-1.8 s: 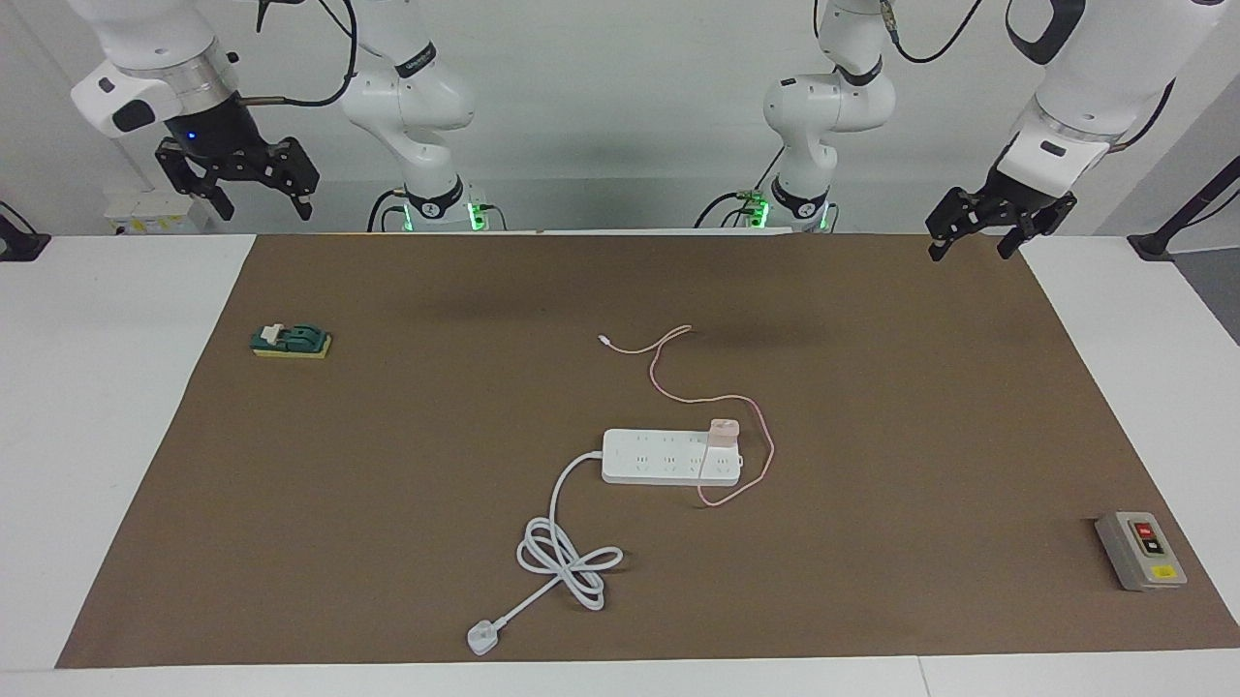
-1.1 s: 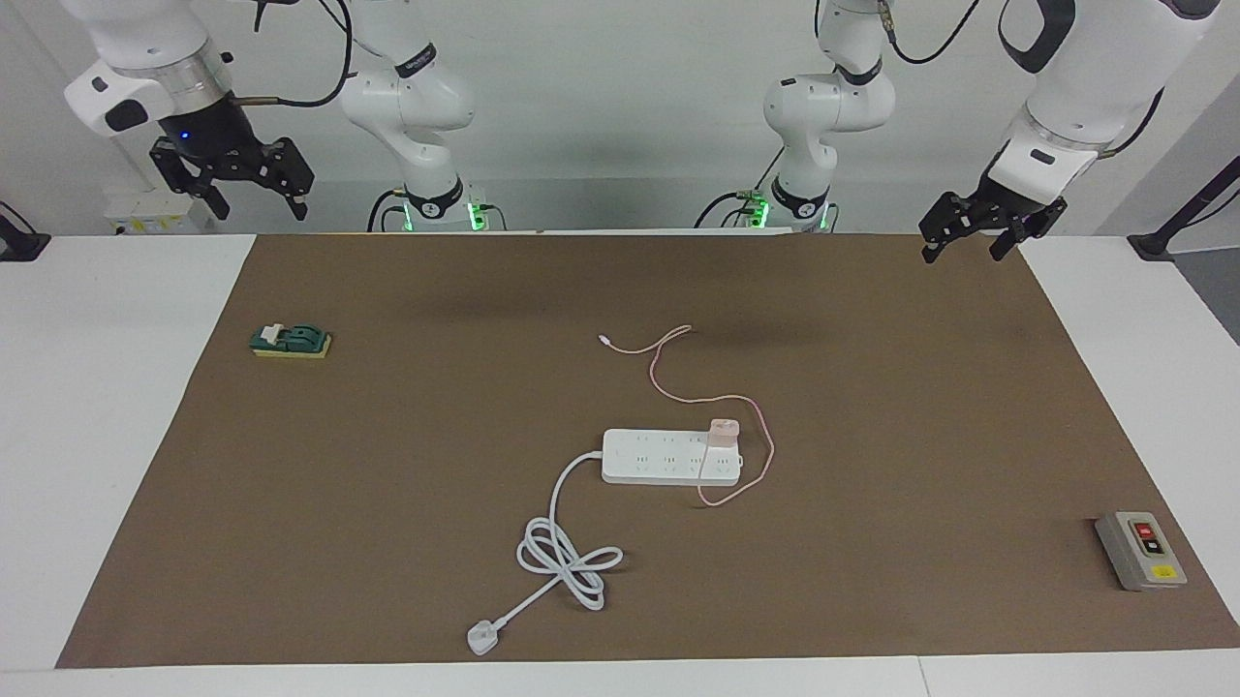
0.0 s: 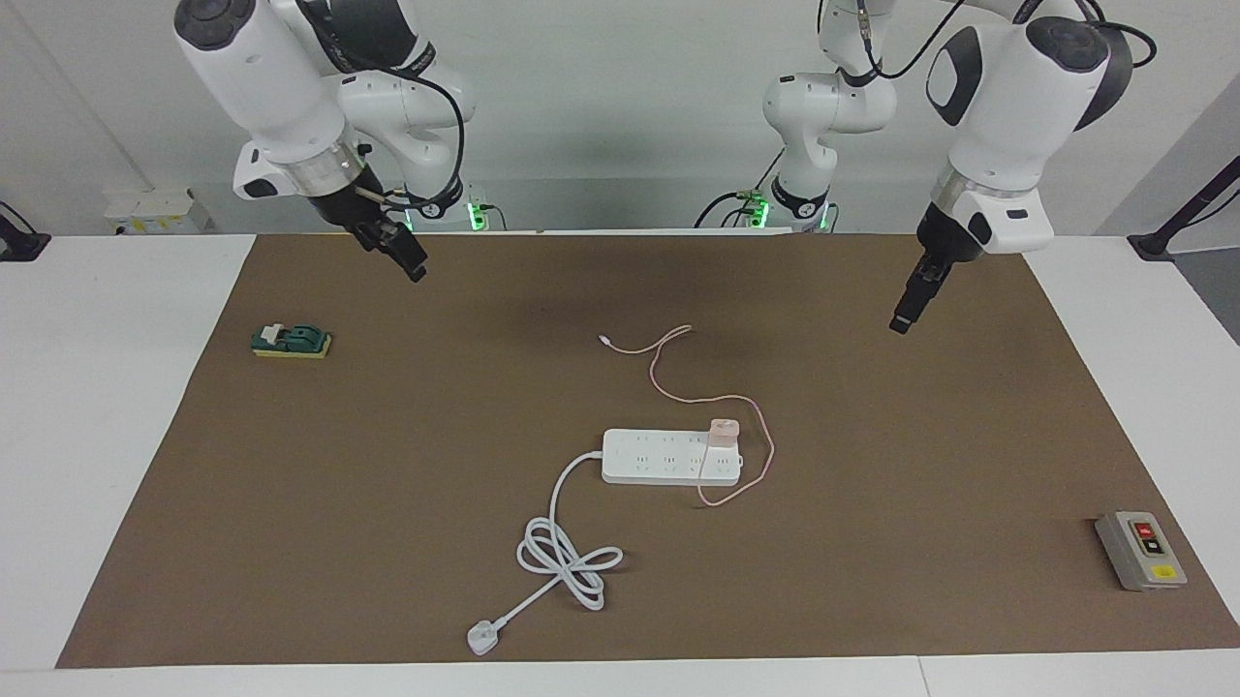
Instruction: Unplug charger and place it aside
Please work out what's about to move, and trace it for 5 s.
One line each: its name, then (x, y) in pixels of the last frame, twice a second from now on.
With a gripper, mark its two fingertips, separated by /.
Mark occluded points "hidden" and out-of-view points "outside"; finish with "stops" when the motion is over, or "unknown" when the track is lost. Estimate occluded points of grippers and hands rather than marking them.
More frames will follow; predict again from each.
robot's left gripper: (899, 332)/(918, 293) (854, 406)/(842, 355) (777, 434)/(765, 382) (765, 453)/(753, 401) (750, 454)/(740, 403) (736, 454)/(726, 404) (736, 456)/(727, 407) (733, 457)/(724, 410) (723, 452)/(717, 413) (728, 452)/(722, 418) (729, 450)/(724, 424)
robot's right gripper: (383, 251)/(425, 279) (491, 304)/(512, 347) (574, 358)/(579, 407) (615, 397)/(614, 446) (614, 414)/(615, 463) (619, 419)/(622, 467) (624, 425)/(629, 474) (623, 430)/(629, 477) stops

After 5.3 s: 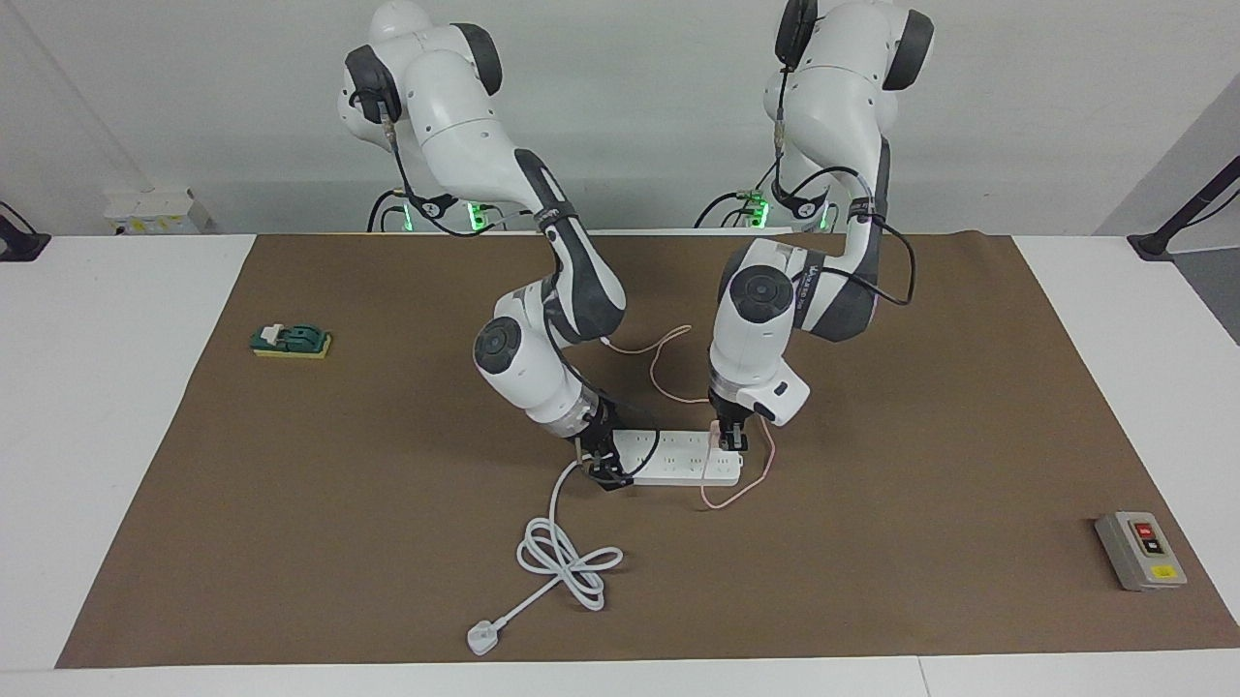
pink charger with cable: (725, 430) (725, 430) (725, 430) (735, 417) (765, 403) (814, 402) (865, 385) (886, 355) (861, 333) (845, 331) (849, 339)
robot's left gripper: (727, 446)/(724, 430) (727, 446)/(724, 430) (727, 445)/(725, 429) (742, 423)/(740, 407) (758, 412)/(762, 396) (802, 409)/(814, 397) (865, 392)/(882, 387) (877, 349)/(895, 351) (850, 322)/(866, 325) (834, 332)/(849, 335) (840, 338)/(854, 341)
robot's right gripper: (624, 436)/(628, 481) (624, 436)/(628, 482) (624, 436)/(628, 482) (624, 436)/(628, 482) (624, 436)/(628, 482) (625, 436)/(628, 482) (627, 437)/(631, 484) (628, 435)/(634, 482) (619, 421)/(626, 470) (569, 391)/(576, 443) (495, 375)/(516, 419)

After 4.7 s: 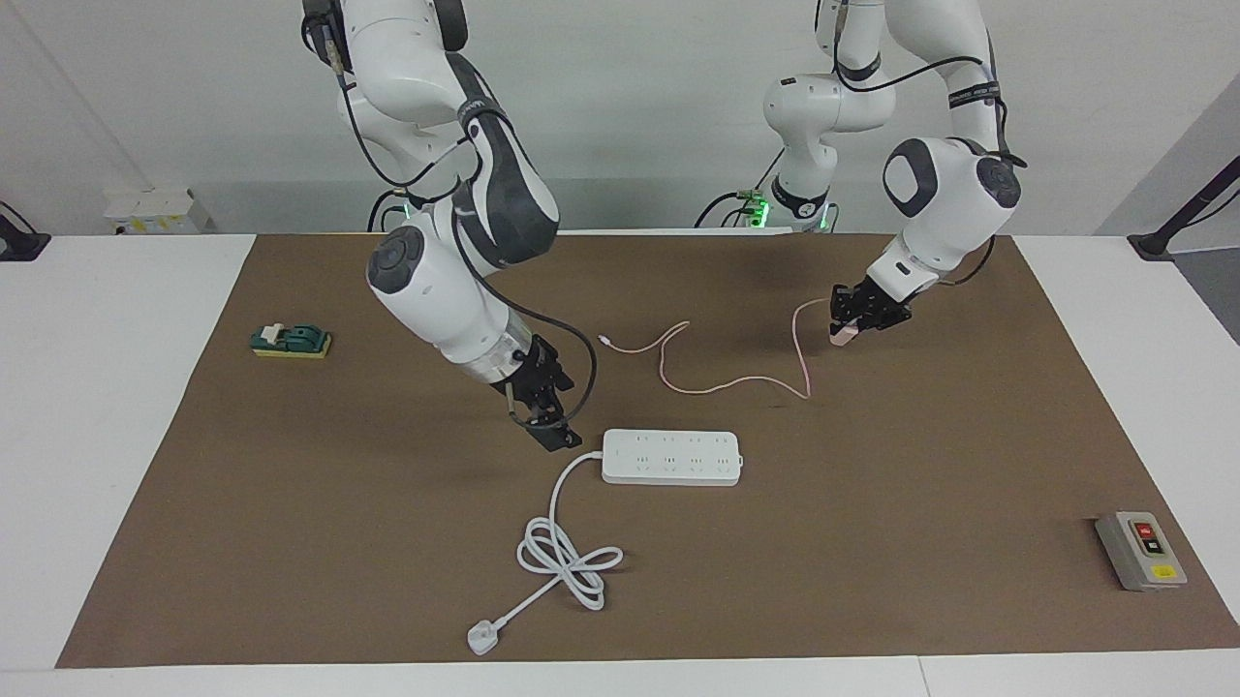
pink charger with cable: (843, 335) (853, 341) (866, 343) stops
robot's left gripper: (836, 337)/(850, 340) (844, 340)/(858, 343) (851, 342)/(880, 346) (884, 339)/(927, 344) (921, 336)/(967, 340) (939, 330)/(985, 327) (938, 308)/(989, 297) (950, 273)/(1006, 261) (952, 270)/(1012, 262) (950, 267)/(1011, 261) (936, 265)/(997, 261)
robot's right gripper: (549, 382)/(559, 432) (451, 365)/(482, 401) (342, 337)/(400, 348) (272, 295)/(344, 287) (243, 238)/(317, 232) (233, 234)/(306, 231) (235, 225)/(308, 222) stops

